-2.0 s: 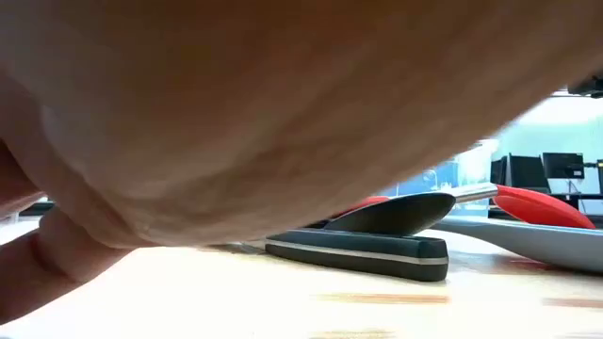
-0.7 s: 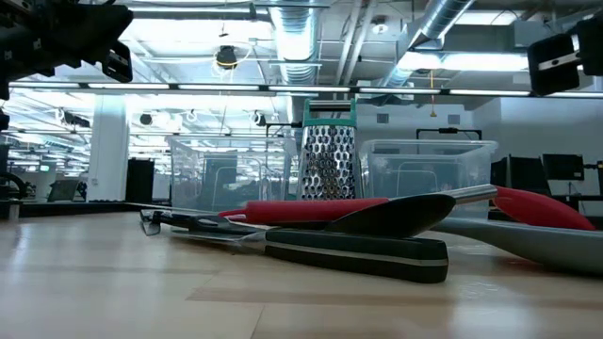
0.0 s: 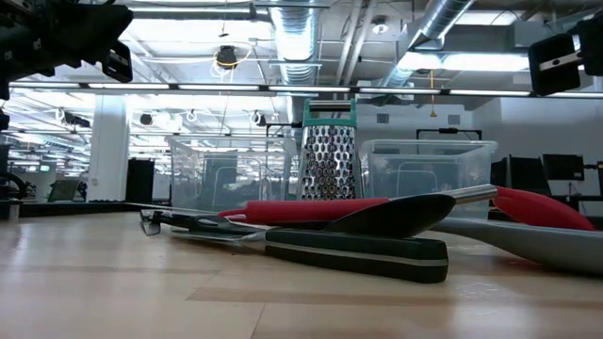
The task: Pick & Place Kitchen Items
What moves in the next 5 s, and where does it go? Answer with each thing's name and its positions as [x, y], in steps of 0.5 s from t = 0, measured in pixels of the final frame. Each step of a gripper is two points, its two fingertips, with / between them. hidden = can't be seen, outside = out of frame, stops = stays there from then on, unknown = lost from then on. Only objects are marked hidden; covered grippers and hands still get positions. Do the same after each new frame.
robot's right gripper: outside outside outside outside outside outside outside [268, 97]/[275, 109] [326, 174]/[313, 176] [310, 201]/[299, 198] [311, 204]/[302, 201]

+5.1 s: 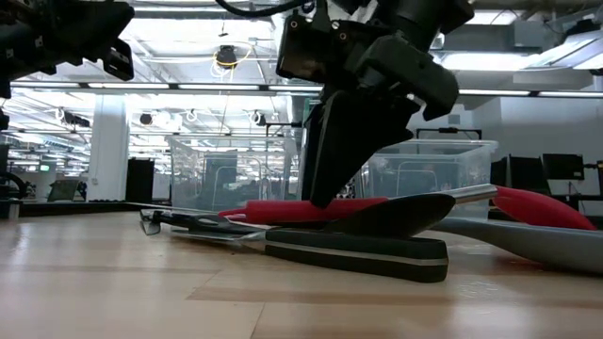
red silicone spoon with steel shaft: [420, 206] [421, 206] [421, 205] [412, 167] [403, 80] [310, 26] [251, 58] [230, 84] [228, 96] [230, 105] [229, 135]
robot's right gripper: [309, 204]/[301, 201] [313, 207]/[306, 204] [315, 237]/[308, 236] [323, 236]/[321, 235] [280, 28]/[281, 35] outside [236, 4]/[240, 7] [210, 40]/[213, 44] [219, 29]/[222, 32] [225, 49]/[227, 52] [218, 61]/[225, 67]

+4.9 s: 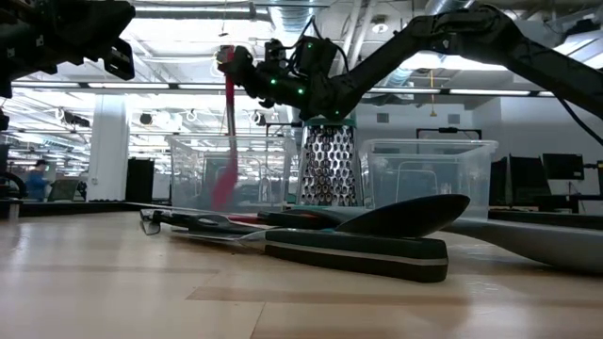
red silicone spoon with steel shaft: [229, 133] [231, 143] [251, 161] [257, 165] stops
robot's left gripper: [131, 12]/[131, 12] [131, 10]/[130, 10] [130, 9]/[130, 9] [130, 8]/[130, 8] [131, 9]/[131, 9] [134, 14]/[134, 14] [139, 25]/[139, 24] [139, 26]/[139, 26] [139, 26]/[139, 25] outside outside
robot's right gripper: [218, 61]/[224, 67] [219, 59]/[224, 64] [248, 36]/[262, 43] [327, 46]/[342, 56] [342, 94]/[363, 101] [257, 122]/[265, 128] [201, 180]/[217, 183] [176, 160]/[201, 164] [179, 158]/[205, 161] [177, 153]/[203, 157] [174, 151]/[202, 154]

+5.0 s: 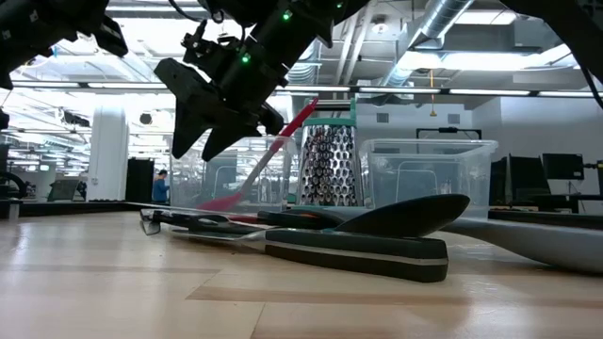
black peeler: [200, 224] [200, 224] [200, 224] [194, 224] [168, 224] [151, 224] [149, 225] [175, 224] [205, 221] [210, 220] [213, 219]
large black-handled knife: [330, 251] [330, 251] [330, 251] [329, 251] [325, 250] [321, 248] stops
small black-handled knife: [212, 224] [212, 224] [212, 224] [192, 224] [93, 223] [33, 223] stops
robot's left gripper: outside [133, 25]/[132, 25] [132, 67]/[132, 66] stops
robot's right gripper: [174, 151]/[202, 154] [175, 152]/[202, 154] [177, 156]/[206, 159] [172, 177]/[204, 178] [169, 218]/[203, 212] [119, 186]/[158, 186] [121, 215]/[159, 212] [162, 232]/[193, 223] [170, 187]/[199, 183] [170, 222]/[201, 220] [182, 222]/[192, 222]

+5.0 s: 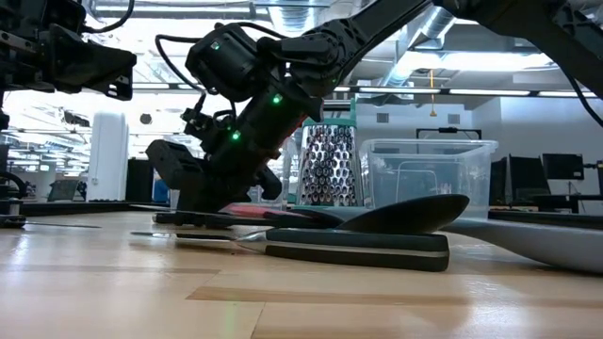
black peeler: [213, 219] [210, 159] [211, 89] hidden hidden hidden hidden [415, 150] [417, 170] [430, 174] [429, 201]
robot's left gripper: [131, 64]/[131, 64] [131, 63]/[131, 63] [131, 63]/[131, 62] [131, 62]/[131, 62] [131, 61]/[131, 61] [130, 50]/[129, 50] [130, 49]/[130, 49] [130, 49]/[130, 49] stops
robot's right gripper: [182, 222]/[192, 222] [175, 141]/[185, 143] [185, 39]/[193, 44] outside outside outside [381, 114]/[385, 114] [384, 160]/[387, 159] [391, 175]/[395, 174] [406, 183]/[410, 182] [407, 183]/[413, 181]

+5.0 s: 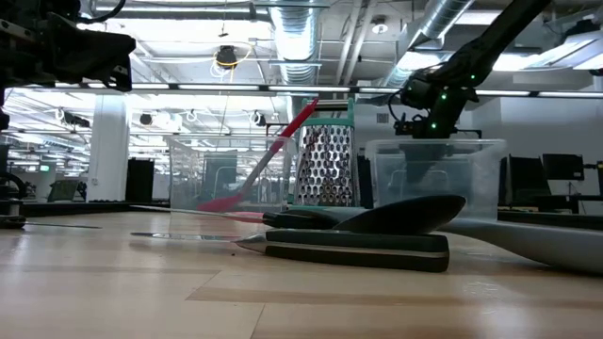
gray serving spoon: [499, 235] [499, 235] [499, 235] [499, 235] [500, 234] [501, 229] [501, 230] [500, 230] [499, 223] [497, 204] [495, 185]
robot's right gripper: [407, 183]/[413, 181] [392, 138]/[402, 138] [377, 87]/[387, 94] [347, 164]/[373, 171] [342, 220]/[372, 218] [373, 223]/[380, 222] [365, 144]/[366, 144] [385, 148]/[395, 153] [400, 221]/[420, 217] [418, 234]/[421, 233] [395, 181]/[398, 181]

